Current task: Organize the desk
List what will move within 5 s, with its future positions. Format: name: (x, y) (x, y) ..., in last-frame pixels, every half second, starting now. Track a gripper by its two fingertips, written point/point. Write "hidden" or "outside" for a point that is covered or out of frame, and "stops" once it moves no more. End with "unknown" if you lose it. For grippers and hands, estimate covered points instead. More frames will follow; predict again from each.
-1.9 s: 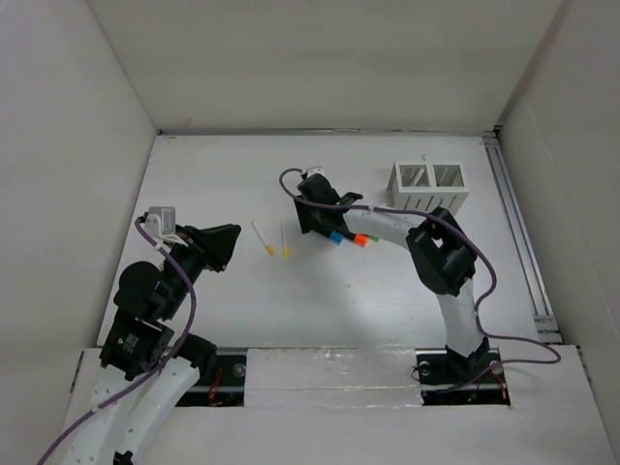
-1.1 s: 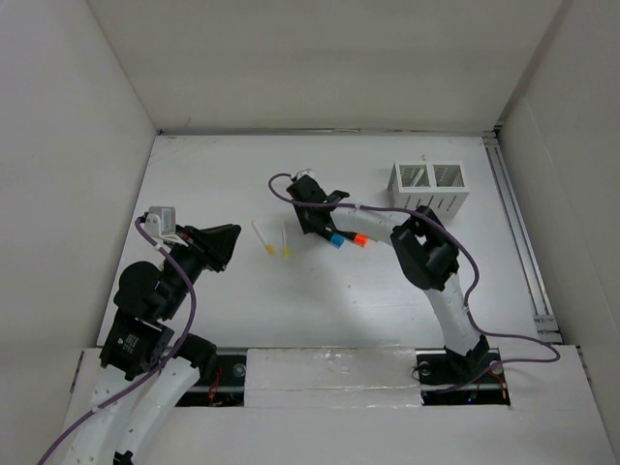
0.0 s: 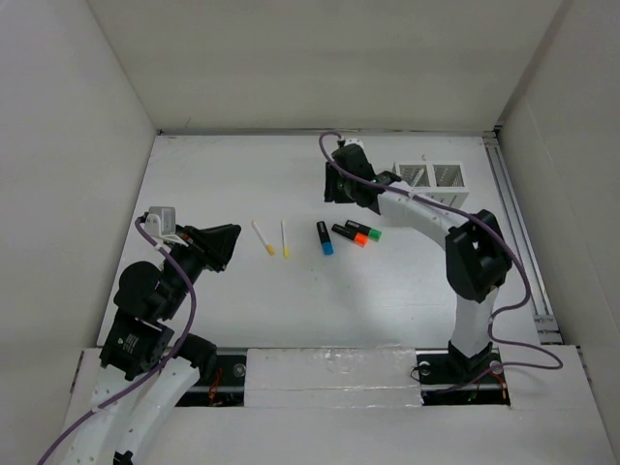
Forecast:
black highlighter with blue cap: (325, 238) (325, 238) (325, 238) (323, 240) (326, 225) (348, 198) hidden hidden hidden hidden hidden
robot's right gripper: (326, 194)/(338, 195) (317, 221)/(330, 219) (319, 222)/(330, 221) (320, 224)/(326, 223) (320, 215)/(326, 215) (404, 152)/(409, 156) (476, 144)/(480, 150) (473, 147)/(478, 152) (473, 151)/(478, 156) (451, 142)/(462, 153) (366, 163)/(366, 163)

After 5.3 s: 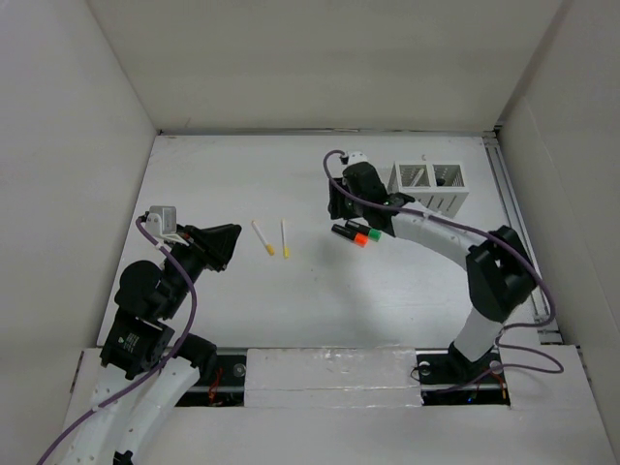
black highlighter with orange cap: (350, 235) (350, 235) (350, 235) (351, 235) (351, 236) (352, 244) (353, 249) (355, 250) (354, 250) (351, 254) (364, 253)
robot's right gripper: (329, 208)/(343, 206) (324, 230)/(337, 226) (327, 228)/(339, 224) (328, 228)/(342, 224) (331, 229)/(343, 226) (336, 232)/(341, 230) (345, 227)/(345, 227) (339, 236)/(360, 234) (335, 244)/(352, 239) (341, 240)/(347, 238) (359, 212)/(359, 212)

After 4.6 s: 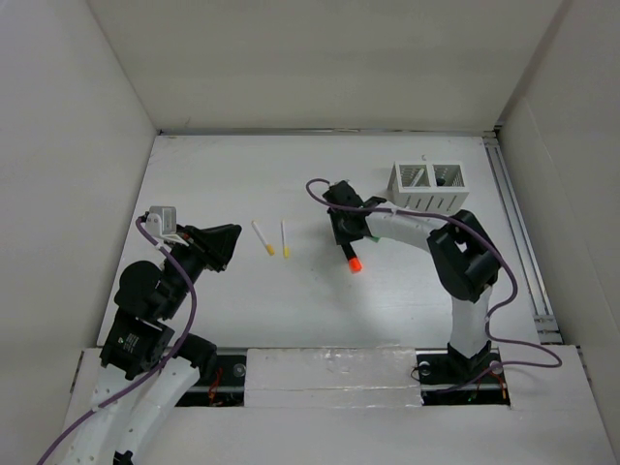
black highlighter with orange cap: (350, 255) (369, 252) (370, 252) (370, 252) (357, 259) (354, 258) (360, 251) (426, 189) (472, 152) (450, 167) hidden
robot's right gripper: (342, 239)/(347, 238) (362, 206)/(362, 206) (353, 231)/(366, 232) (357, 243)/(371, 243) (347, 247)/(357, 247) (346, 244)/(354, 244) (353, 239)/(360, 240) (418, 163)/(423, 168) (494, 133)/(497, 140) (472, 143)/(476, 149) (473, 152)/(477, 158)

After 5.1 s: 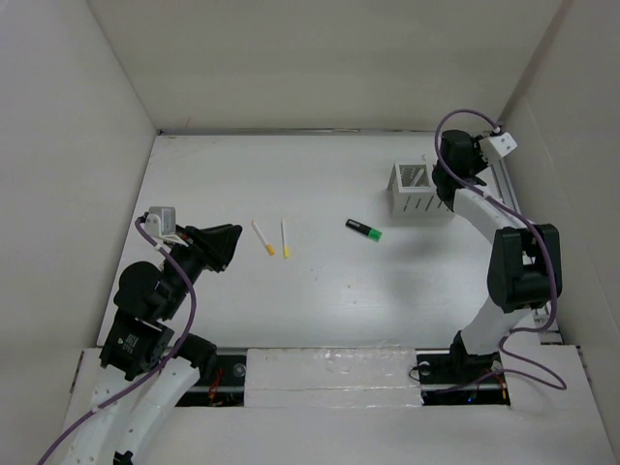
black highlighter with green cap: (363, 230) (363, 230) (363, 230) (363, 230) (363, 230) (363, 230) (363, 230) (363, 233) (365, 240) (370, 244) (370, 244)
robot's right gripper: (473, 153)/(477, 159) (469, 153)/(473, 159) (459, 157)/(465, 164) (458, 149)/(458, 149) (373, 179)/(381, 181) (339, 222)/(360, 219) (341, 226)/(363, 221) (341, 230)/(358, 227) (337, 239)/(356, 236) (363, 217)/(386, 223) (368, 220)/(379, 224)

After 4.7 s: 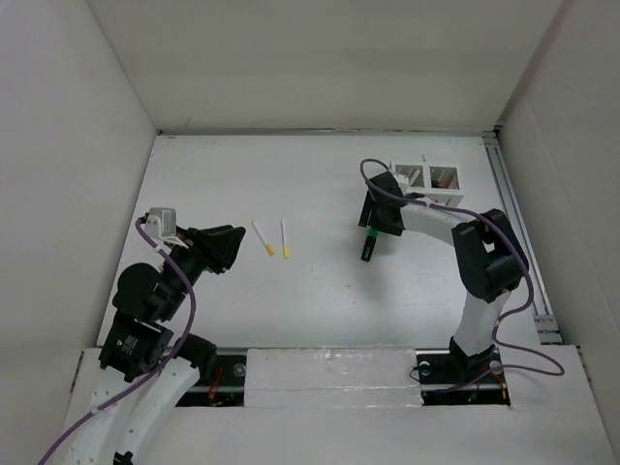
black highlighter with green cap: (370, 244) (369, 244) (369, 245) (389, 220) (438, 188) (455, 177) hidden hidden hidden hidden (453, 178)
robot's right gripper: (365, 225)/(386, 231) (365, 222)/(380, 227) (367, 229)/(373, 230) (380, 202)/(387, 205) (464, 165)/(469, 171) (478, 155)/(482, 161) (471, 150)/(476, 156) (461, 154)/(466, 159) (453, 152)/(460, 159) (439, 140)/(446, 145) (467, 171)/(468, 174)

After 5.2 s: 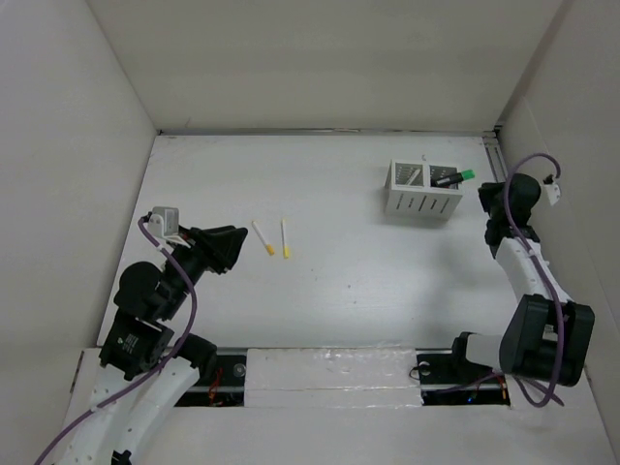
black highlighter with green cap: (453, 178) (453, 178) (452, 178) (450, 177) (433, 175) (445, 177) hidden hidden (446, 173) stops
robot's right gripper: (486, 183)/(486, 183) (475, 175)/(475, 193) (462, 165)/(463, 180) (457, 168)/(459, 172) (440, 159)/(442, 163) (464, 161)/(467, 165) (452, 163)/(455, 167) (442, 157)/(456, 171) (481, 160)/(481, 160) (452, 179)/(458, 192) (442, 178)/(446, 186)

